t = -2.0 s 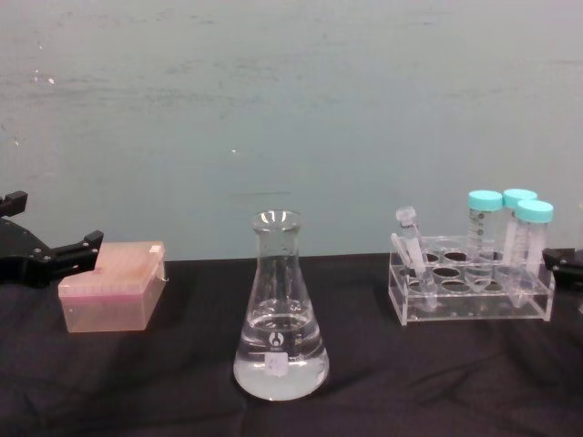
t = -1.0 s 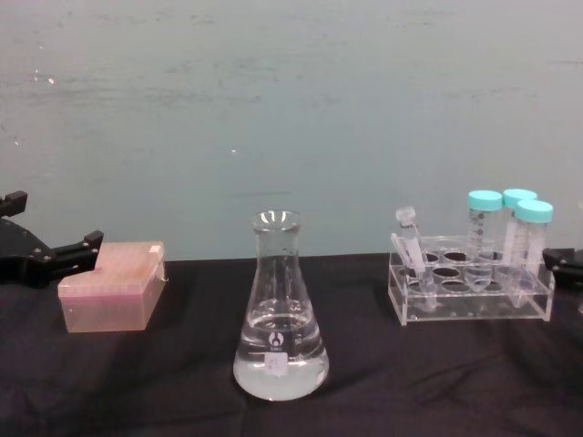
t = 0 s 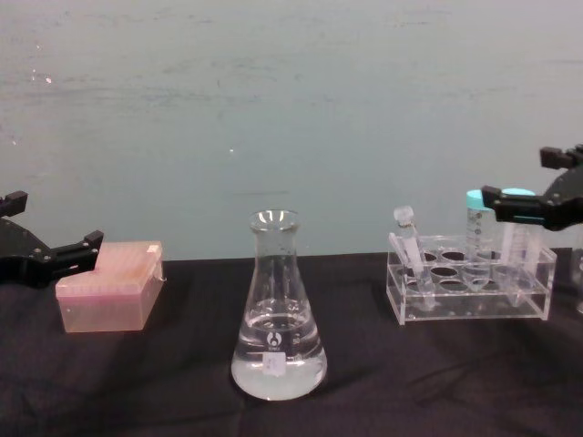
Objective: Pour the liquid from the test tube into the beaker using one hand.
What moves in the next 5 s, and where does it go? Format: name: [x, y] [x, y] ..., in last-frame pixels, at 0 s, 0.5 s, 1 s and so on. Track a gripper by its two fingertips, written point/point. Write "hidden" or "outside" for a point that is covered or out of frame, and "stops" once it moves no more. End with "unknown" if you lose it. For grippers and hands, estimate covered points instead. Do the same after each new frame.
right gripper: [486, 196]/[543, 157] [447, 195]/[499, 157] [412, 213]/[457, 176] [395, 227]/[437, 190] [388, 237]/[430, 199] [385, 242]/[426, 205] [383, 247]/[424, 209] [383, 245]/[424, 208] [386, 241]/[419, 212] [395, 234]/[414, 218] [398, 228]/[413, 216]

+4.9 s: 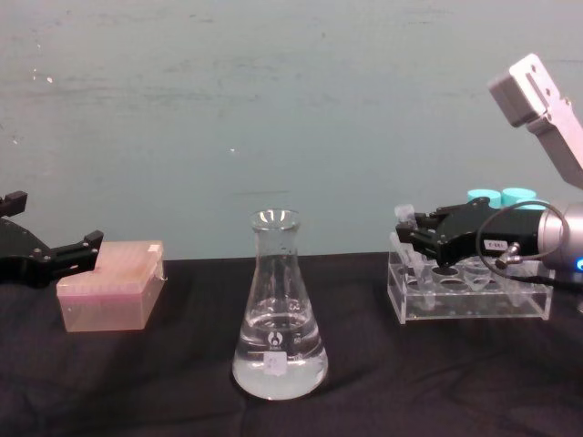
small clear test tube: [417, 257] [414, 240] [412, 199] [402, 173] [382, 155] [350, 160] [331, 171] [328, 182] [326, 189] [327, 187] [329, 185]
right gripper: [399, 231]/[414, 219] [396, 216]/[411, 204] [396, 176]/[412, 164] [384, 151]/[401, 138] [363, 136]/[380, 120] [328, 145]/[345, 126] [306, 161]/[320, 139] [299, 176]/[309, 152] [292, 189]/[300, 162] stops

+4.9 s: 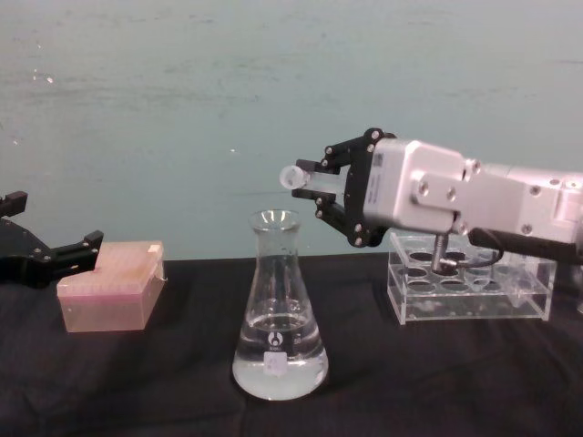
small clear test tube: [329, 185] [331, 184] [329, 179] [326, 176] [324, 173] [323, 170] [324, 169] [339, 164] [375, 155] [407, 165] [428, 184]
right gripper: [293, 193]/[298, 166] [296, 196]/[299, 168] [295, 197]/[297, 170] [294, 198]/[294, 171] [293, 197]/[291, 170] [293, 195]/[291, 169] [295, 193]/[291, 168] [311, 180]/[311, 157] [350, 151]/[360, 130] [387, 147]/[402, 130] [413, 160]/[429, 148]

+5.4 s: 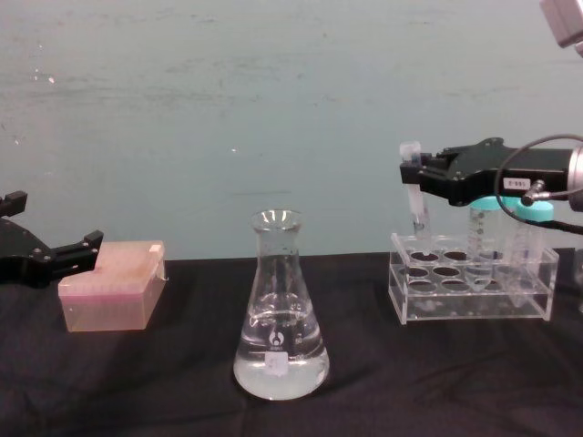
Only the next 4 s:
small clear test tube: [418, 197] [415, 208] [414, 216] [413, 223] [413, 231] [415, 258] stops
right gripper: [403, 173]/[419, 160] [400, 183]/[415, 170] [399, 190]/[415, 178] [399, 198]/[415, 186] [397, 201]/[414, 187] [388, 208]/[416, 184] [384, 212]/[422, 180] stops

